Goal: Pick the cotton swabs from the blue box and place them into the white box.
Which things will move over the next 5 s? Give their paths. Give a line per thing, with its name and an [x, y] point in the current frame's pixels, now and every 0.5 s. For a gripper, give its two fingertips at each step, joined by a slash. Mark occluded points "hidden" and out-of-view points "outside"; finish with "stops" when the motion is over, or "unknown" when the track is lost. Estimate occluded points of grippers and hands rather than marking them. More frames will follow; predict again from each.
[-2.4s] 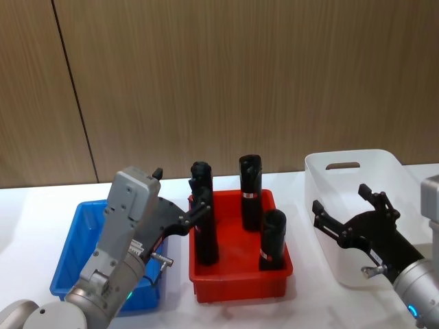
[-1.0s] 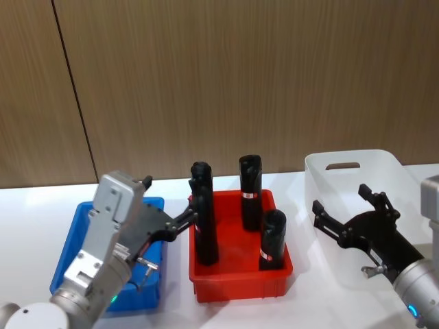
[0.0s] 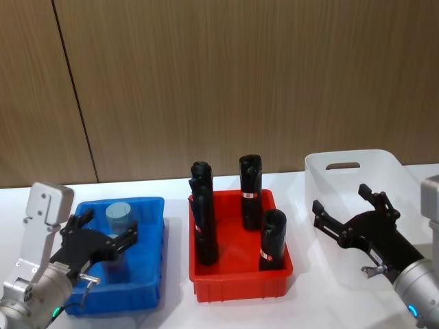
cotton swab jar with blue lid: [112, 259] [112, 259] [112, 259] [112, 259] [112, 259] [112, 258] [113, 243] [123, 228] [147, 221] [167, 229] [187, 237]
robot's left gripper: [90, 216]/[131, 228] [77, 236]/[117, 242] [85, 247]/[124, 250] [91, 252]/[128, 256] [94, 254]/[130, 258] [99, 252]/[123, 256] [94, 239]/[119, 244] [108, 217]/[133, 227] [136, 207]/[159, 220] [166, 208]/[185, 225] [190, 221]/[204, 241]

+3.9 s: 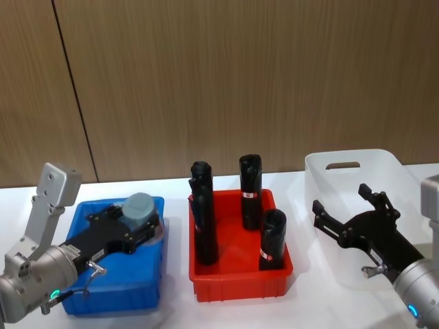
cotton swab jar with blue lid: [143, 219] [163, 227] [183, 235] [204, 243] [205, 246] stops
robot's left gripper: [129, 209]/[152, 221] [160, 207]/[180, 223] [187, 218]/[202, 238] [196, 227]/[209, 249] [199, 230]/[210, 253] stops
robot's right gripper: [315, 202]/[359, 187] [315, 202]/[359, 186] [315, 202]/[359, 186] [315, 202]/[360, 186] [308, 205]/[351, 187] [290, 221]/[327, 196] [266, 254]/[296, 220] [242, 278]/[268, 240] [222, 283]/[247, 243] [205, 285]/[230, 245] [194, 283]/[218, 242]

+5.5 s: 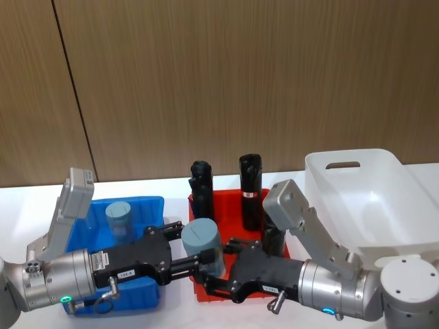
cotton swab jar with blue lid: [204, 248] [208, 245] [217, 239] [271, 207] [326, 180] [355, 178] [363, 196] [384, 250] [384, 250] hidden hidden
robot's left gripper: [200, 231]/[211, 254] [197, 227]/[213, 259] [196, 226]/[213, 261] [196, 226]/[213, 261] [196, 226]/[213, 261] [196, 226]/[213, 261] [196, 226]/[213, 261] [196, 226]/[213, 261] [197, 221]/[220, 254] [195, 213]/[223, 243] [190, 204]/[223, 232]
robot's right gripper: [193, 274]/[209, 247] [192, 274]/[207, 248] [208, 261]/[224, 236] [258, 228]/[276, 207] [314, 195]/[335, 178] [340, 193]/[361, 181] [350, 201]/[373, 190] [349, 202]/[382, 188] [341, 204]/[375, 189] [327, 206]/[363, 190] [317, 205]/[358, 189]

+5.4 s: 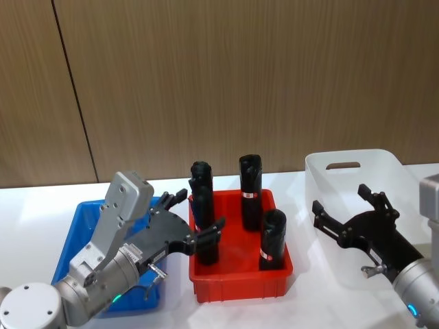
black garbage bag roll: [272, 243] [272, 243] [272, 243] [272, 243] [272, 243] [272, 243] [272, 243] [272, 243] [273, 243] [273, 243] [273, 230]
robot's left gripper: [183, 195]/[220, 222] [172, 185]/[213, 208] [160, 176]/[204, 196] stops
robot's right gripper: [315, 203]/[359, 187] [315, 202]/[359, 187] [315, 202]/[360, 186] [315, 203]/[359, 187] [302, 214]/[343, 195] [285, 228]/[322, 207] [274, 231]/[308, 208] [262, 232]/[294, 209] [255, 233]/[285, 209] [258, 229]/[277, 215] [260, 216]/[275, 205]

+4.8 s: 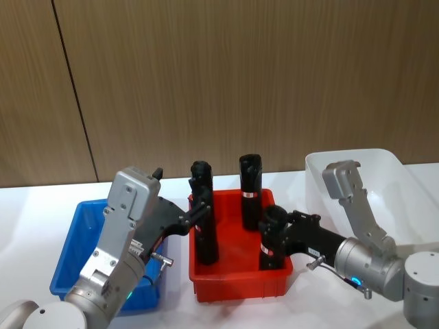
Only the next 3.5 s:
black garbage bag roll: [273, 241] [273, 215] [301, 169] [345, 151] [370, 162] [376, 200] [382, 202] [368, 208]
robot's right gripper: [260, 225]/[275, 214] [263, 190]/[277, 181] [295, 142]/[309, 134] [337, 124]/[352, 117] [363, 135]/[378, 129] [369, 149]/[390, 143] [362, 152]/[400, 142] [357, 158]/[396, 147]

